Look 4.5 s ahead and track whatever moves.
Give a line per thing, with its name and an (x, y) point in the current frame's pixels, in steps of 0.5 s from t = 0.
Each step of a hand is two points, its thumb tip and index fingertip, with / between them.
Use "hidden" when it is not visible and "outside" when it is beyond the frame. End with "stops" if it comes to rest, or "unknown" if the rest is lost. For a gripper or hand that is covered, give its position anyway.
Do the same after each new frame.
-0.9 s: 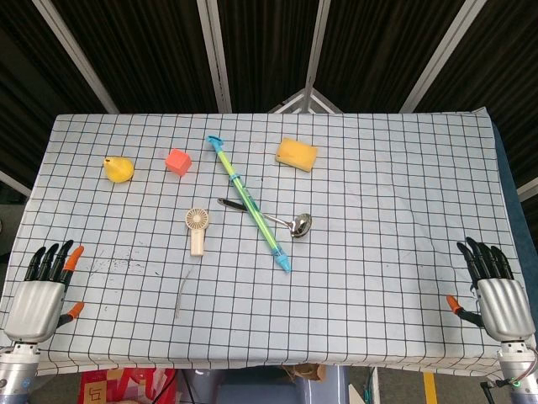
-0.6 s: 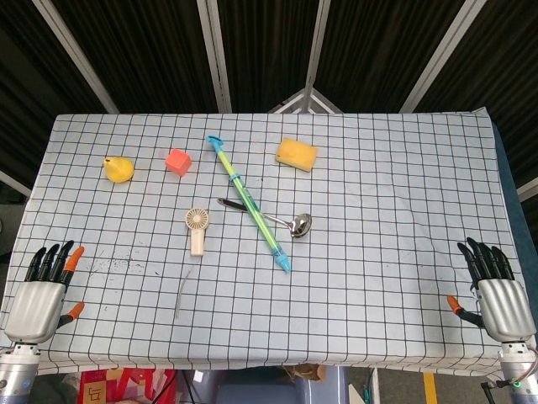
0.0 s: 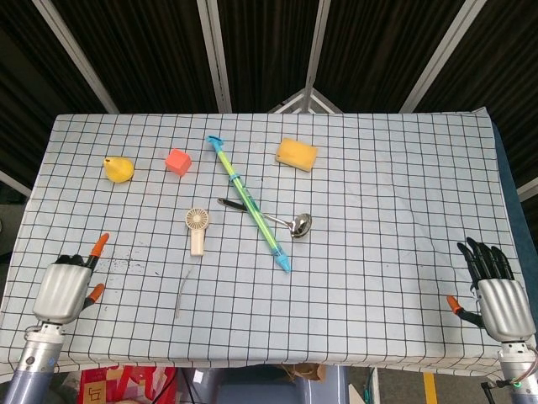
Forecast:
left robot hand: (103, 285)/(107, 234) (149, 261)/(158, 225) (177, 262)/(187, 225) (182, 264)/(194, 228) (184, 266)/(196, 230) (184, 266)/(196, 230) (184, 266)/(196, 229) (184, 256)/(194, 221) (168, 258)/(176, 215) (144, 268)/(150, 214)

